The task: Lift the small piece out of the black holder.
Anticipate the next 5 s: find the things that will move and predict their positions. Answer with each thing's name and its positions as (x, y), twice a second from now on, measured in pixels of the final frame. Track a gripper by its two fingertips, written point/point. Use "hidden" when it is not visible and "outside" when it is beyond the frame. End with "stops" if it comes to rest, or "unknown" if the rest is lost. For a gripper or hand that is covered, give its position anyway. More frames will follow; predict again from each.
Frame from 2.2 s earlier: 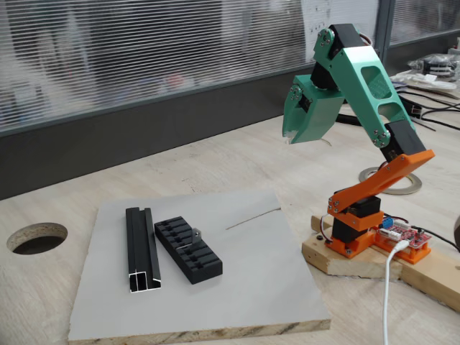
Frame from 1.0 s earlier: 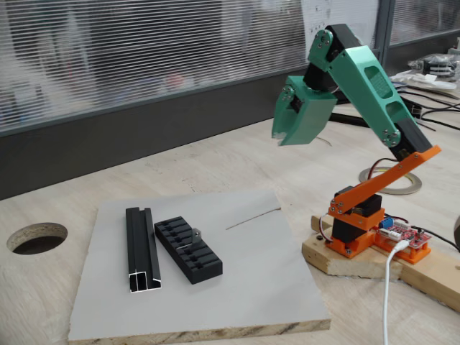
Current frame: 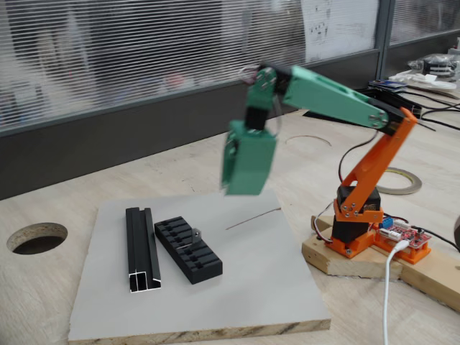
gripper: (252, 205)/(251, 200) (229, 226)/(226, 221) (231, 230)/(225, 225) (218, 236)/(206, 223) (224, 237)/(208, 221) (228, 247)/(213, 232) (229, 244)/(215, 229) (229, 243)/(215, 228) (228, 245)/(217, 229) (228, 251)/(215, 236) (216, 254)/(204, 238)

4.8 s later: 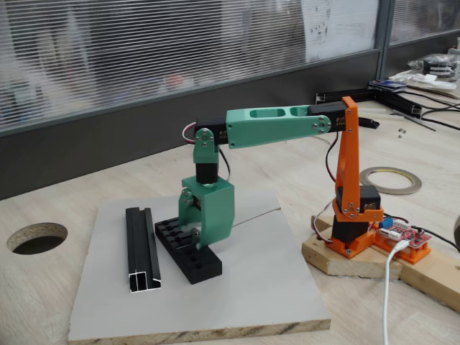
gripper: (221, 254)/(208, 238) (217, 254)/(205, 238) (221, 252)/(210, 237) (224, 251)/(213, 236) (223, 246)/(213, 230) (223, 246)/(212, 230) (223, 246)/(212, 230) (224, 246)/(213, 231) (231, 251)/(224, 243) (230, 251)/(224, 242) (221, 244)/(215, 235)

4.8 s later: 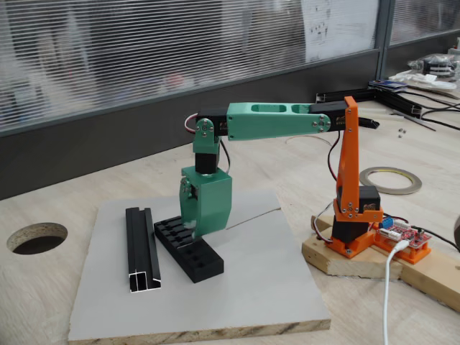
small metal L-bracket: (190, 239) (190, 239) (190, 239) (190, 239) (191, 241) (191, 241) (187, 229) (183, 199) (183, 178) (184, 161) (185, 155)
gripper: (221, 245)/(215, 236) (221, 245)/(215, 236) (222, 246)/(216, 237) (222, 246)/(216, 237) (222, 245)/(218, 240) (221, 245)/(219, 242) (212, 230)/(210, 227) (206, 203)/(205, 200) (211, 174)/(211, 171) (207, 164)/(206, 161) (207, 164)/(206, 161)

